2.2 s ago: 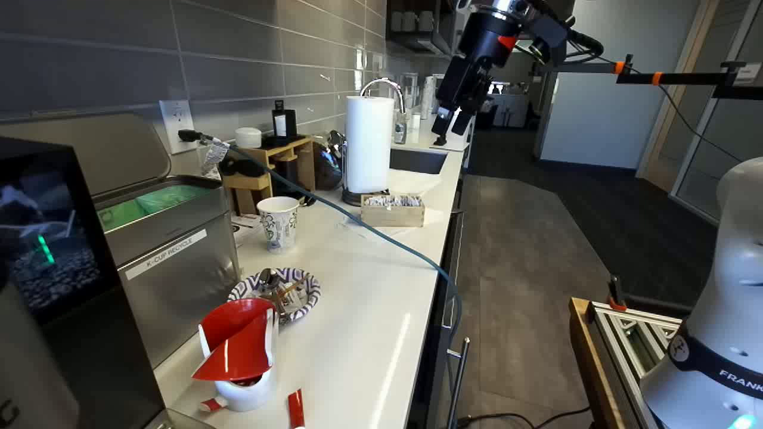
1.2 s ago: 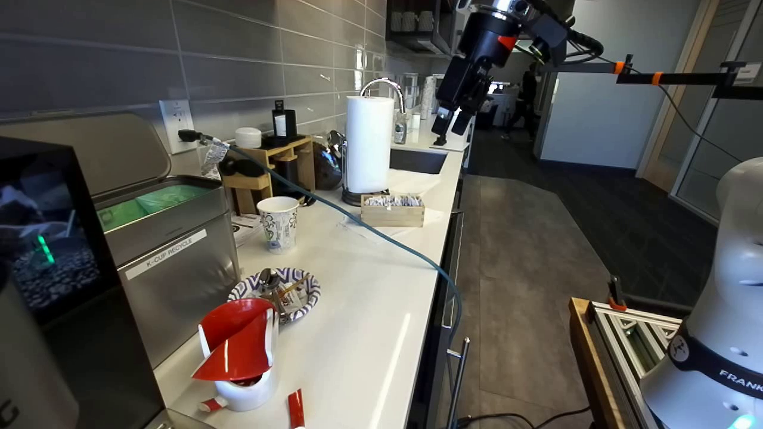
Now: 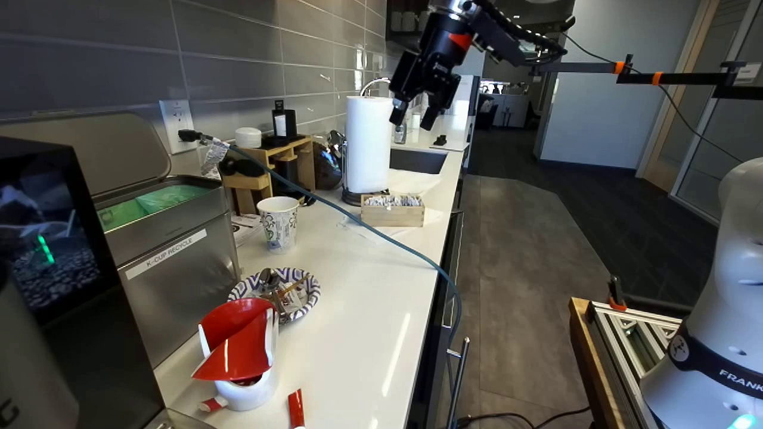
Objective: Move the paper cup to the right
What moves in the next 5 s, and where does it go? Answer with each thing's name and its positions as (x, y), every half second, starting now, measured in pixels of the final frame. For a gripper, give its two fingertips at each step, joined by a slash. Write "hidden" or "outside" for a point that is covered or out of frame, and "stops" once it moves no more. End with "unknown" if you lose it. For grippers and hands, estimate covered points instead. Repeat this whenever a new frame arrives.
gripper: (423, 129)/(395, 125) (367, 131)/(334, 128) (336, 147)/(306, 151) (337, 163)/(303, 166) (336, 164)/(299, 166) (331, 186)/(285, 184) (342, 201)/(300, 197) (334, 203)/(294, 197) (318, 211)/(284, 202) (306, 215)/(277, 205) (293, 218)/(281, 214)

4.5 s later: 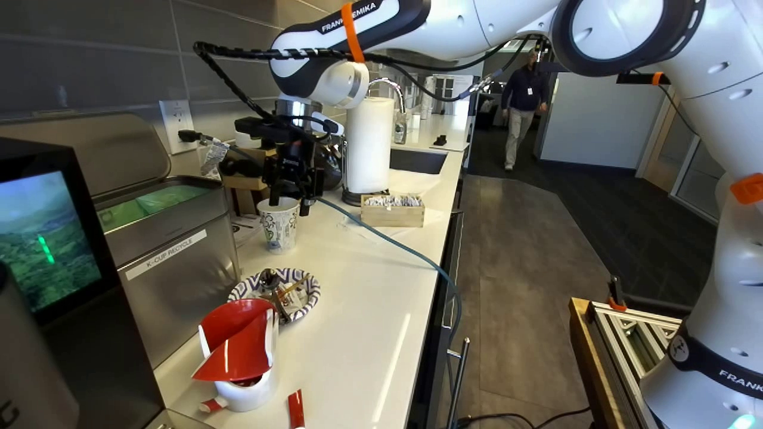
patterned paper cup: (279, 223) (278, 223) (271, 218) (264, 213) (290, 196) (339, 176) (370, 170) (345, 175) (322, 181) (313, 198) (315, 205)
gripper: (305, 215)/(276, 205) (292, 219)/(281, 214) (285, 215)/(284, 214) (278, 202)/(276, 201) (310, 185)/(308, 184) (367, 160)/(365, 160) (388, 161)/(387, 160) (355, 158)/(354, 157) (334, 172)/(333, 172) (322, 189)/(321, 189) (324, 196)/(318, 194)

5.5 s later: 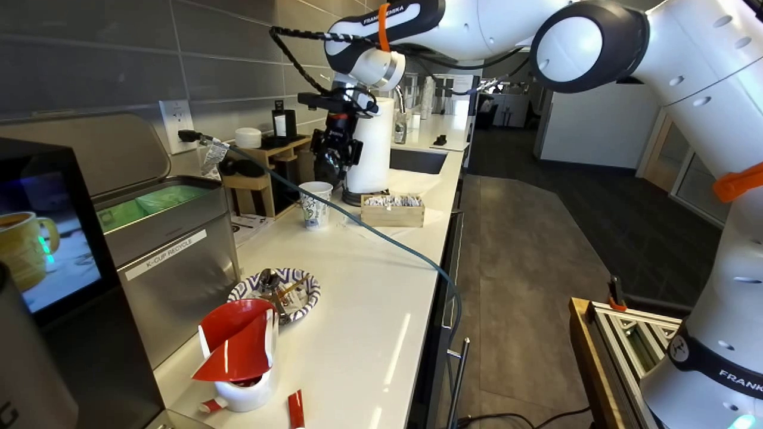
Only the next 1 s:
gripper: (341, 180)/(319, 172) (363, 156)/(331, 148) (363, 165)/(331, 157)

